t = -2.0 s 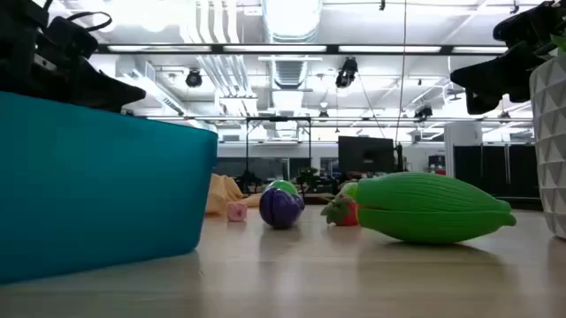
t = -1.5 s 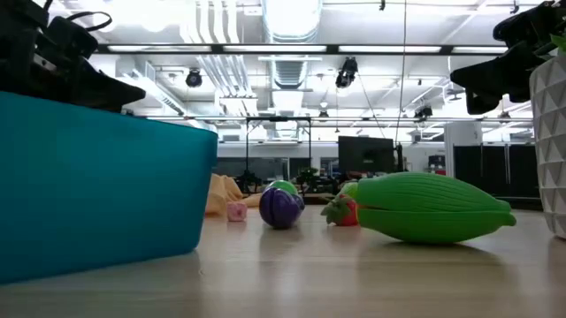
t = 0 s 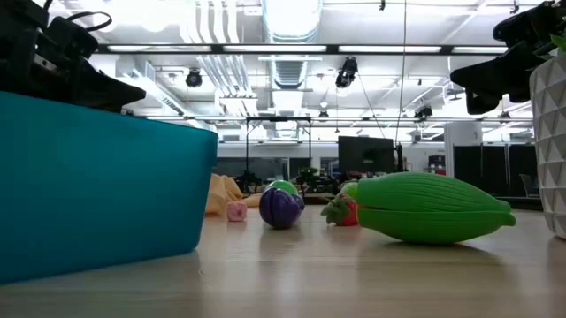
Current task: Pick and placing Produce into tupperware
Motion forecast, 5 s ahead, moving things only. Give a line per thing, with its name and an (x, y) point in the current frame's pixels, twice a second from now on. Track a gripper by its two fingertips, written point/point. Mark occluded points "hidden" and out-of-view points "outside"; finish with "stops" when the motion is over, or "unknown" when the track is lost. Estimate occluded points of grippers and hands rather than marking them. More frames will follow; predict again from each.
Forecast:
robot's left gripper: (142, 92)/(142, 92) (142, 92)/(142, 92) (142, 92)/(142, 92) (142, 92)/(142, 92) (142, 92)/(142, 92) (142, 92)/(142, 92) (142, 92)/(142, 92) (142, 92)/(142, 92) (145, 94)/(145, 94) (144, 46)/(144, 46) (144, 25)/(136, 10)
robot's right gripper: (451, 77)/(451, 77) (451, 77)/(451, 77) (451, 77)/(451, 77) (451, 77)/(451, 77) (451, 77)/(451, 77) (451, 77)/(451, 77) (451, 77)/(451, 77) (451, 77)/(451, 77) (451, 65)/(450, 65) (453, 33)/(452, 33) outside/(449, 19)

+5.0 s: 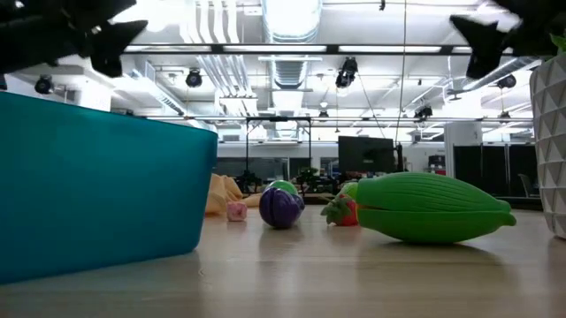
robot's right gripper: outside/(451, 12) outside (350, 46)/(358, 53) (321, 90)/(336, 92) (330, 147)/(346, 146) (332, 159)/(352, 157) (339, 171)/(363, 167) (345, 199)/(370, 190) (348, 213)/(369, 202) stops

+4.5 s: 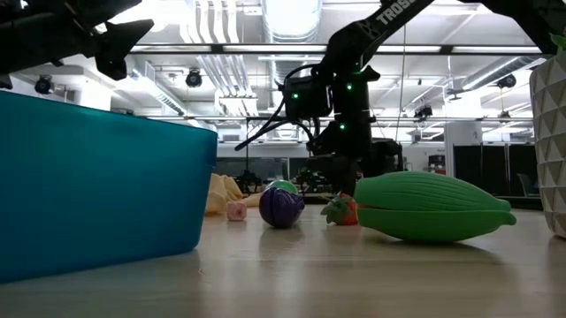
light green round toy vegetable: hidden hidden hidden (351, 197) (351, 197) (351, 197) (352, 195) (349, 191) (323, 152) (292, 90) (266, 17)
robot's right gripper: (348, 212)/(369, 201) (347, 212)/(368, 201) (344, 212)/(357, 201) (357, 213)/(356, 203) (358, 213)/(355, 203) (358, 213)/(354, 203) (358, 210)/(356, 204) (355, 205)/(354, 199) (339, 186)/(339, 183) (279, 87)/(279, 98) outside/(244, 21)

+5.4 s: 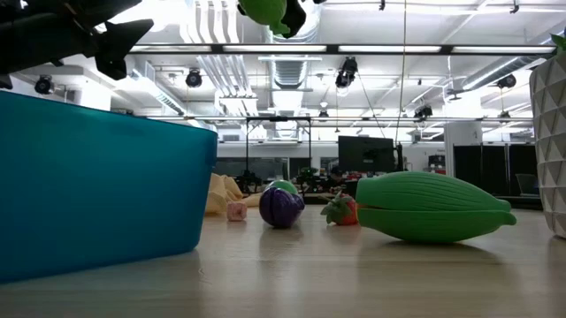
light green round toy vegetable: (264, 3) hidden hidden (175, 0) (145, 23) (116, 46) (114, 81) (123, 122) (117, 166) (110, 200) (106, 212)
blue plastic container: (102, 186) (102, 186) (102, 186) (102, 186) (102, 186) (102, 186) (102, 186) (105, 186) (111, 186) stops
robot's right gripper: outside/(239, 5) outside outside outside outside/(96, 16) (72, 17)/(90, 62) (69, 83)/(87, 115) (94, 128)/(107, 150) (96, 127)/(111, 151) (93, 118)/(112, 148) outside/(85, 44)

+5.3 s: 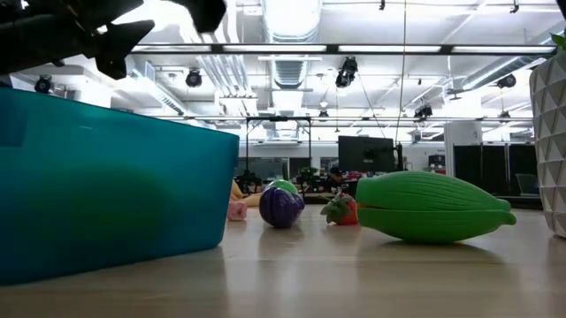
robot's right gripper: outside outside outside outside/(294, 26) (305, 43)/(312, 54) (315, 50)/(320, 59) (371, 32)/(365, 39) (421, 42)/(419, 50) (429, 57)/(435, 73) (451, 100)/(460, 106) (416, 136)/(437, 132)

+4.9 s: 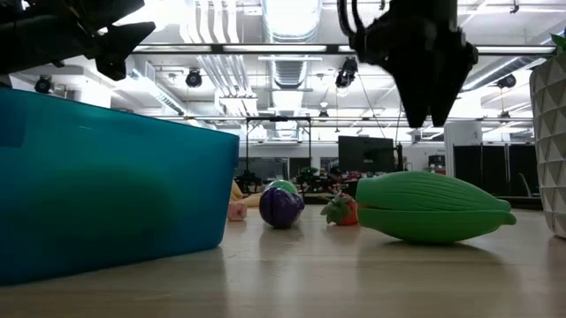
yellow toy produce: hidden hidden hidden hidden hidden hidden hidden (447, 223) (447, 221) (408, 193) (324, 123)
robot's right gripper: (416, 130)/(436, 127) (402, 142)/(438, 137) (409, 164)/(452, 159) (415, 199)/(459, 194) (411, 226)/(456, 223) (413, 225)/(451, 222) (418, 225)/(444, 223) (421, 224)/(440, 223) (420, 224)/(437, 222) (385, 204)/(401, 204) (303, 133)/(316, 138)

